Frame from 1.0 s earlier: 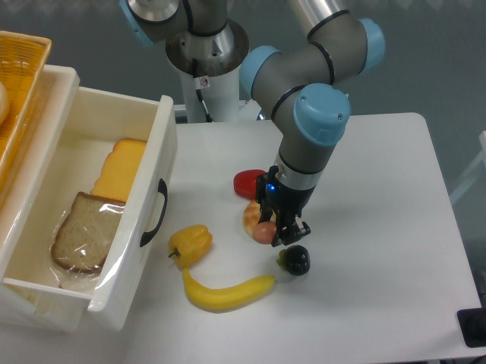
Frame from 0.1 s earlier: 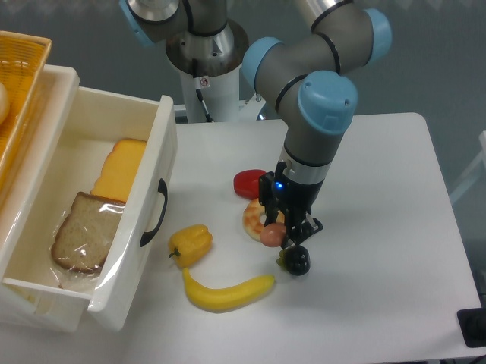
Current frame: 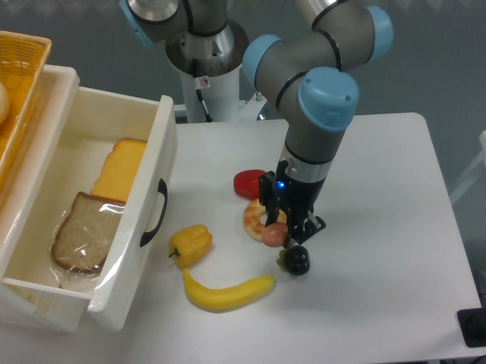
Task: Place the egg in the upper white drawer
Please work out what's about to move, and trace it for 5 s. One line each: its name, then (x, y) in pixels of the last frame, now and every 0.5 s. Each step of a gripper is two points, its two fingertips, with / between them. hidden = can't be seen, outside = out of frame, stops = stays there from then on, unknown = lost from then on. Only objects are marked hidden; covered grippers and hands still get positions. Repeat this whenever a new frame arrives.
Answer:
brown egg: (275, 234) (276, 221) (270, 211) (234, 196) (144, 182) (97, 175) (83, 174) (78, 176) (75, 179) (72, 181) (72, 181)
gripper: (286, 238)/(282, 233) (286, 225)/(281, 221) (278, 214)/(271, 210) (245, 198)/(238, 195) (156, 186)/(150, 182) (113, 181)/(110, 176) (100, 180)/(98, 175) (99, 181)/(98, 175) (94, 185)/(93, 179) stops

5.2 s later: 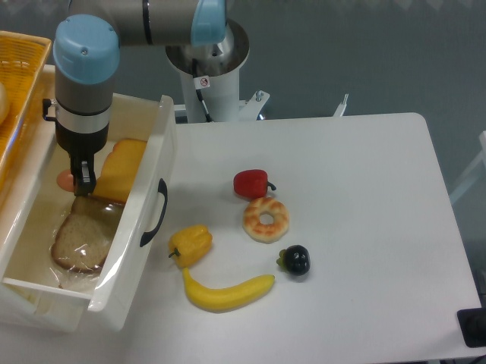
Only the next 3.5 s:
brown egg: (71, 180) (74, 182) (75, 183) (76, 184) (81, 195) (86, 206) (87, 209) (88, 204)
gripper: (92, 188)/(91, 176) (95, 190)/(93, 174) (96, 193)/(93, 173) (98, 196)/(95, 174) (98, 197)/(95, 172) (97, 198)/(94, 171) (111, 189)/(104, 161) (125, 184)/(111, 149)

